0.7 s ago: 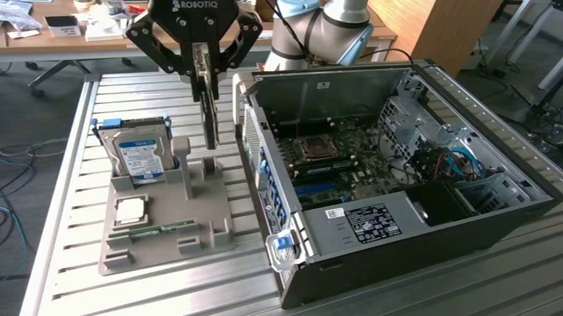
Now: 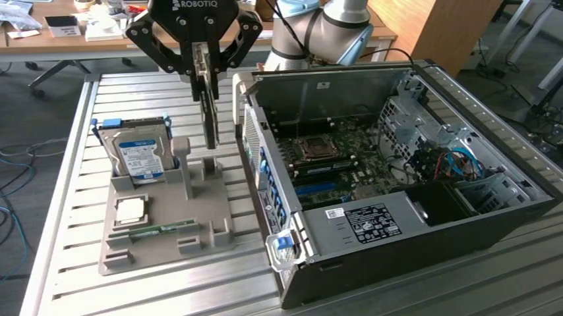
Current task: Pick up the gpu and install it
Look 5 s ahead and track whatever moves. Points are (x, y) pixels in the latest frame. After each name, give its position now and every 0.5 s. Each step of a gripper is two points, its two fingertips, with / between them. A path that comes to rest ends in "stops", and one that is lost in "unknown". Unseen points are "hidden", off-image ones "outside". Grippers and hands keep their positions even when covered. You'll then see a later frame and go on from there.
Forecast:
graphics card: (207, 100) (207, 100) (207, 100) (207, 100) (212, 99) (218, 99) (224, 98) (231, 97) (237, 97) (243, 96) (247, 96)
gripper: (212, 97)/(198, 98) (212, 97)/(198, 98) (212, 97)/(198, 98) (212, 97)/(198, 98) (214, 96)/(200, 98) (220, 96)/(207, 97) (227, 95)/(214, 96) (233, 94)/(220, 96) (239, 94)/(226, 95) (246, 93)/(233, 94) (250, 92)/(237, 94)

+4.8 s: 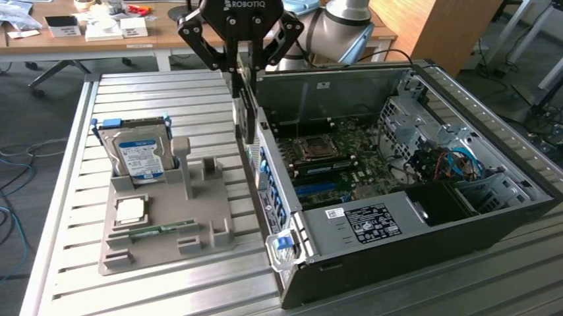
graphics card: (246, 96) (249, 96) (252, 96) (256, 96) (259, 95) (263, 95) (267, 95) (274, 94) (280, 93) (285, 93) (286, 93)
gripper: (248, 93)/(235, 94) (252, 92)/(239, 94) (254, 92)/(242, 93) (257, 92)/(244, 93) (259, 91)/(246, 93) (262, 91)/(249, 92) (267, 91)/(254, 92) (273, 90)/(261, 91) (280, 89)/(268, 90) stops

